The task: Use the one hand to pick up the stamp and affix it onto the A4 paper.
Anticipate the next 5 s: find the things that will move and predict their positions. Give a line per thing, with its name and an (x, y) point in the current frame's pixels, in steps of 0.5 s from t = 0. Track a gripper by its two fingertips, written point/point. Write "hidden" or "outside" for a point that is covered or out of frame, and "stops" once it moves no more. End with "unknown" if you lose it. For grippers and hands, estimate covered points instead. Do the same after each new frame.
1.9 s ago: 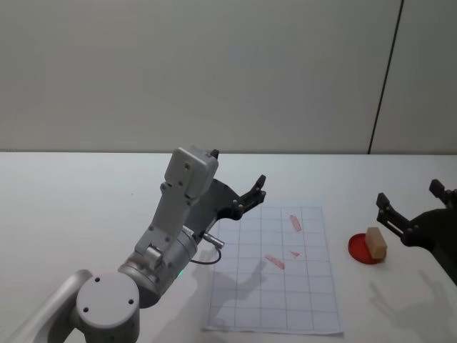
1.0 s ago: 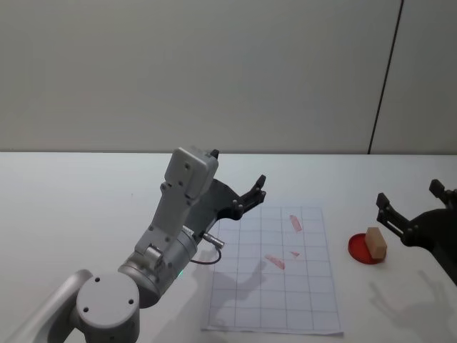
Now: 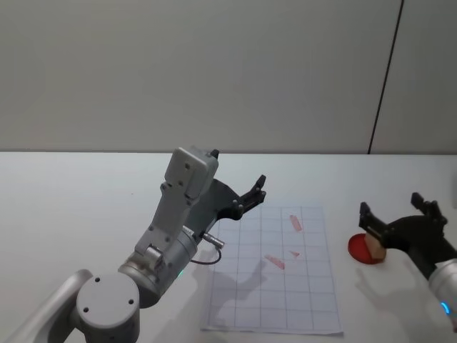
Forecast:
wooden stamp: (376, 243) (376, 243) (376, 243) (376, 243) (376, 243) (376, 243) (376, 243) (379, 243) (384, 243) stops
robot's right gripper: (361, 209)/(409, 199) (352, 220)/(397, 214) (352, 227)/(397, 223) (355, 232)/(400, 230) (355, 234)/(400, 234) (356, 236)/(400, 236) (358, 237)/(398, 237) (368, 237)/(388, 237) (373, 238)/(384, 238) stops

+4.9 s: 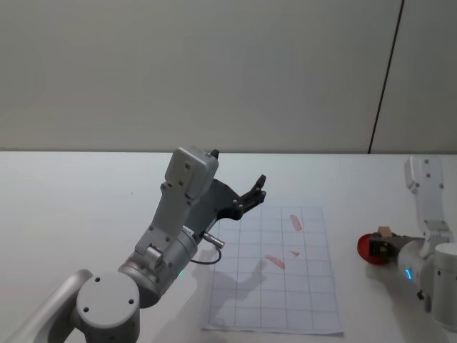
wooden stamp: (386, 242) (382, 244) (381, 245) (381, 237) (370, 225) (351, 212) (334, 200) (321, 195) (311, 203) (308, 211) (309, 214)
robot's right gripper: (375, 236)/(385, 236) (370, 238)/(381, 238) (369, 242)/(379, 242) (368, 234)/(378, 234) (362, 211)/(372, 210) (337, 201)/(347, 199) (321, 192)/(331, 189) (309, 189)/(318, 187) (301, 198)/(310, 196) (299, 206)/(308, 205) (301, 210)/(310, 209)

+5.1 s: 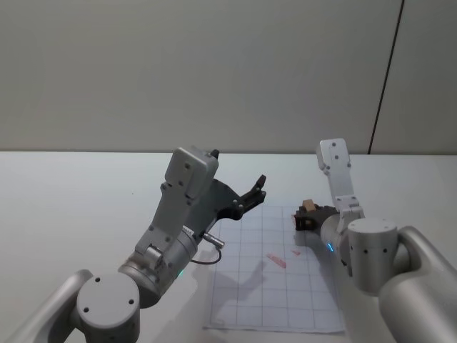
wooden stamp: (309, 214) (311, 215) (313, 213) (317, 199) (328, 189) (350, 197) (363, 212) (378, 225) (386, 232) (386, 239) (380, 242)
robot's right gripper: (301, 211)/(310, 209) (304, 212)/(312, 211) (305, 210)/(314, 209) (304, 191)/(313, 190) (316, 175)/(325, 174) (337, 191)/(346, 189) (352, 206)/(362, 204) (367, 220)/(377, 218) (375, 227)/(384, 225) (374, 235)/(384, 233) (368, 236)/(377, 234)

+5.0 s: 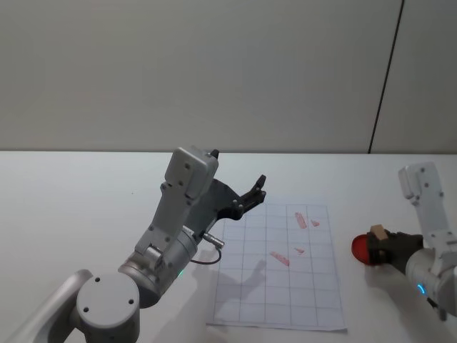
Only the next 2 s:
robot's right gripper: (368, 236)/(377, 234) (363, 236)/(377, 233) (352, 238)/(385, 230) (346, 224)/(388, 214) (346, 201)/(389, 191)

